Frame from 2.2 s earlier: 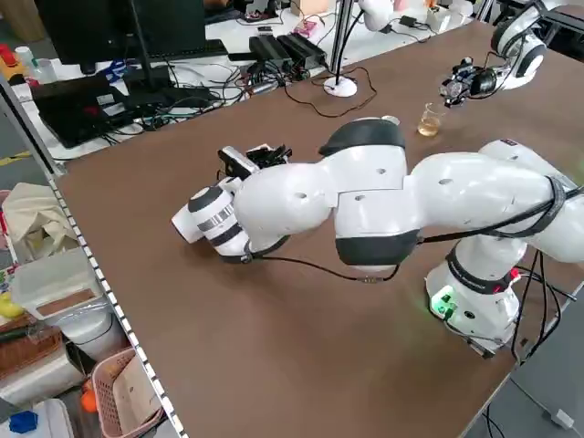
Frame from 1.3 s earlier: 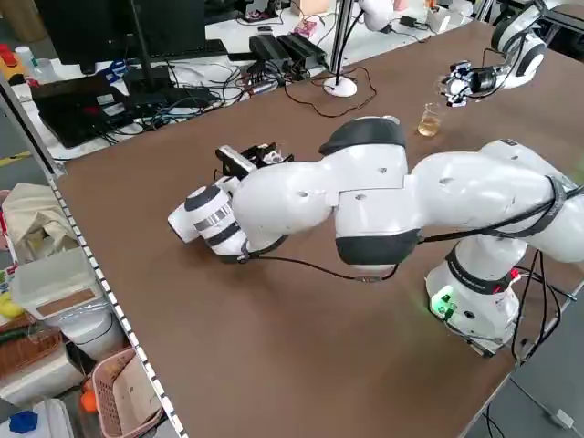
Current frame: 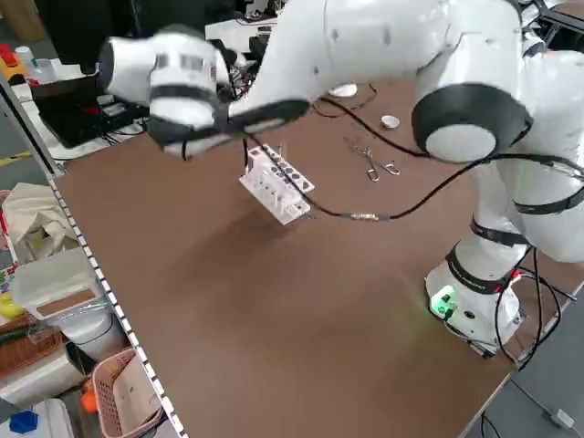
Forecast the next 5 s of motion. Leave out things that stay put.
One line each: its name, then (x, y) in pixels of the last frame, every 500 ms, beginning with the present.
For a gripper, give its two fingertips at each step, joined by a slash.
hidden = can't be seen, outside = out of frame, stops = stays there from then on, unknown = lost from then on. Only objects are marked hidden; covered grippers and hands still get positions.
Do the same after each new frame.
small clear glass beaker: hidden hidden (456, 84) (462, 82) (467, 80) (491, 78) (514, 78) (520, 79) (516, 81) (513, 83) (514, 86)
left gripper: (258, 50)/(272, 66) (288, 26)/(300, 40) (306, 11)/(318, 25) outside outside outside outside outside outside outside outside
right gripper: (443, 81)/(452, 99) (446, 80)/(453, 95) (449, 79)/(456, 92) (455, 78)/(461, 89) (461, 77)/(466, 86) (484, 75)/(493, 84) (505, 76)/(517, 84) (510, 77)/(525, 85) (506, 78)/(522, 86) (502, 80)/(520, 87) (503, 83)/(522, 91)

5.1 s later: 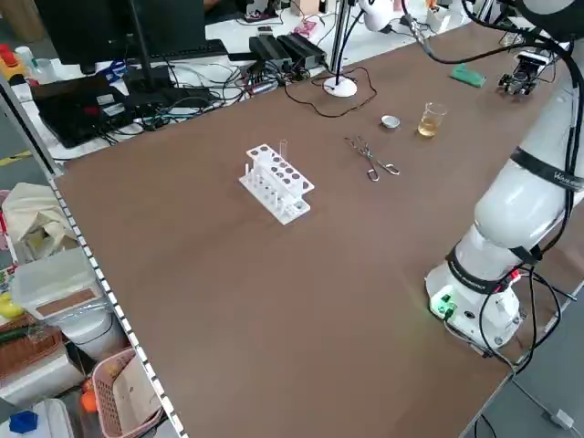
right gripper: (503, 84)/(522, 91) (503, 85)/(523, 93) (503, 86)/(523, 94) (502, 87)/(525, 95) (503, 86)/(527, 94) (505, 83)/(529, 91) (507, 80)/(532, 87) (510, 72)/(535, 79) (513, 63)/(538, 69) (513, 48)/(537, 53) (513, 36)/(537, 42)

